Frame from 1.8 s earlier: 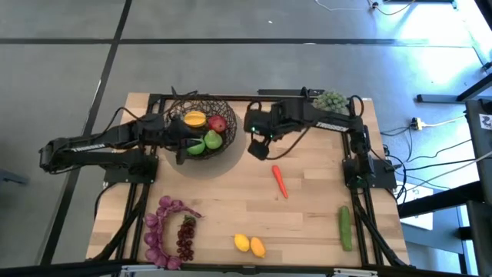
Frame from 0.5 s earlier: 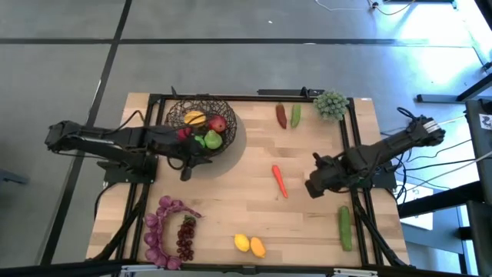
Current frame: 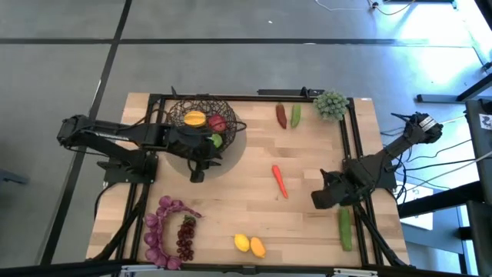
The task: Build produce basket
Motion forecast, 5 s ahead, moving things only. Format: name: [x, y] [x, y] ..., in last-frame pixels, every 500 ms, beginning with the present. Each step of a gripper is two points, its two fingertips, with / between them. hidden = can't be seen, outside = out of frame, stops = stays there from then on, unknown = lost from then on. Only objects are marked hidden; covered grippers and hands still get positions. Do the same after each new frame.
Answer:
green cucumber: [345, 229] [345, 229] [342, 231] [338, 233] [335, 234] [334, 235] [333, 235] [325, 231] [309, 195] [281, 136] [244, 120]
robot's left gripper: [223, 159]/[222, 164] [224, 159]/[224, 165] [225, 159]/[225, 164] [227, 159]/[226, 164] [227, 157]/[226, 162] [227, 156]/[226, 161] [227, 155]/[227, 160] [227, 155]/[226, 160] [224, 146]/[224, 151] [210, 133]/[211, 137] [202, 124]/[204, 128]
robot's right gripper: [323, 209]/[342, 206] [331, 218]/[350, 216] [331, 223]/[350, 219] [315, 226]/[332, 223] [314, 226]/[332, 222] [313, 225]/[330, 221] [319, 227]/[332, 224] [315, 221]/[320, 219] [302, 190]/[307, 188] [271, 131]/[276, 128] [229, 104]/[233, 101]

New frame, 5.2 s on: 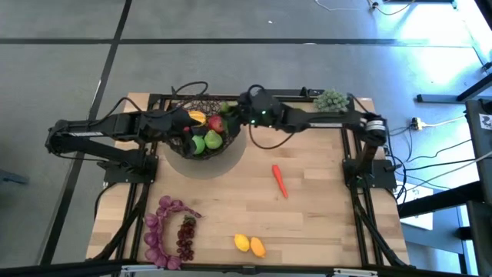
green cucumber: [229, 119] [227, 123] [224, 127] [219, 130] stops
robot's left gripper: [202, 123]/[204, 127] [200, 122]/[203, 126] [200, 122]/[203, 126] [200, 123]/[202, 127] [199, 124]/[201, 129] [194, 150]/[194, 154] [175, 175]/[177, 178] [171, 197]/[170, 201] [174, 222]/[174, 226] [183, 222]/[186, 224] [182, 226]/[185, 227]
robot's right gripper: [219, 112]/[222, 109] [215, 122]/[218, 118] [215, 127]/[220, 121] [212, 124]/[217, 117] [216, 119]/[220, 111] [225, 135]/[226, 124] [239, 161]/[234, 150] stops

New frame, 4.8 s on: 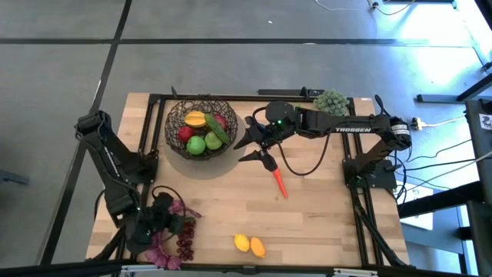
robot's left gripper: [182, 225]/[185, 226] [179, 232]/[182, 232] [175, 232]/[179, 232] [175, 232]/[183, 232] [174, 235]/[189, 236] [176, 234]/[191, 236] [180, 230]/[193, 234] [180, 228]/[194, 233] [182, 232]/[191, 236] [186, 237]/[189, 238] [196, 234]/[196, 234]

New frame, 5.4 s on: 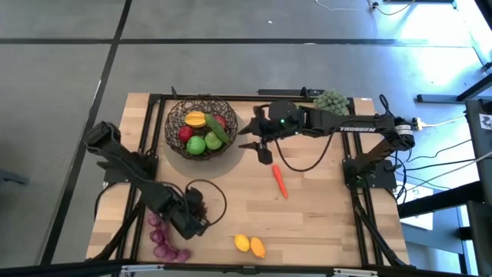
dark red grape bunch: [196, 216] [202, 206] [202, 204] [200, 190] [194, 136] [196, 118] [198, 120] stops
string of purple onions: [168, 229] [182, 219] stops
robot's left gripper: [198, 218]/[198, 218] [204, 212]/[204, 212] [199, 219]/[199, 219] [201, 194]/[201, 194] [196, 132]/[196, 132] [193, 111]/[193, 111] [201, 118]/[201, 118] [203, 121]/[203, 121] [201, 120]/[205, 122] [198, 117]/[203, 119] [199, 151]/[202, 155]
robot's right gripper: [239, 147]/[238, 135] [250, 141]/[250, 129] [251, 141]/[250, 129] [252, 142]/[251, 130] [252, 142]/[251, 130] [251, 141]/[250, 129] [251, 141]/[250, 129] [251, 141]/[250, 129] [251, 140]/[250, 128] [251, 139]/[251, 127] [252, 147]/[250, 136]

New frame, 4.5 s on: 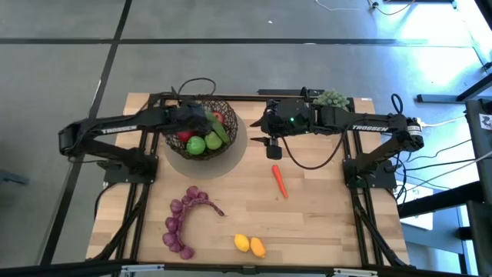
robot's left gripper: [198, 117]/[203, 119] [199, 151]/[202, 155] [192, 182]/[193, 186] stops
robot's right gripper: [251, 139]/[251, 127] [252, 147]/[250, 136] [266, 148]/[266, 137] [288, 136]/[296, 131] [288, 154]/[296, 151] [278, 169]/[285, 168] [275, 168]/[283, 169] [282, 165]/[292, 165] [277, 176]/[286, 174] [272, 177]/[281, 174] [272, 175]/[281, 172]

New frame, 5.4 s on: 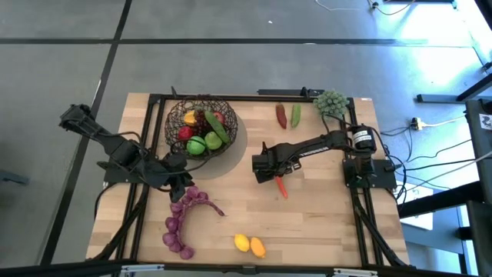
orange carrot: [280, 181] [280, 181] [278, 181] [260, 150] [233, 115] [227, 109] [227, 114] [227, 120] stops
robot's left gripper: [193, 179]/[195, 185] [193, 179]/[195, 185] [193, 179]/[195, 185] [193, 179]/[195, 185] [195, 173]/[197, 178] [196, 159]/[199, 164] [193, 156]/[196, 161] stops
robot's right gripper: [272, 174]/[281, 171] [272, 175]/[280, 173] [273, 174]/[276, 173] [256, 155]/[259, 153] [228, 110]/[231, 107] [218, 102]/[221, 100] [226, 110]/[228, 108] [224, 116]/[226, 114] [219, 118]/[223, 115] stops

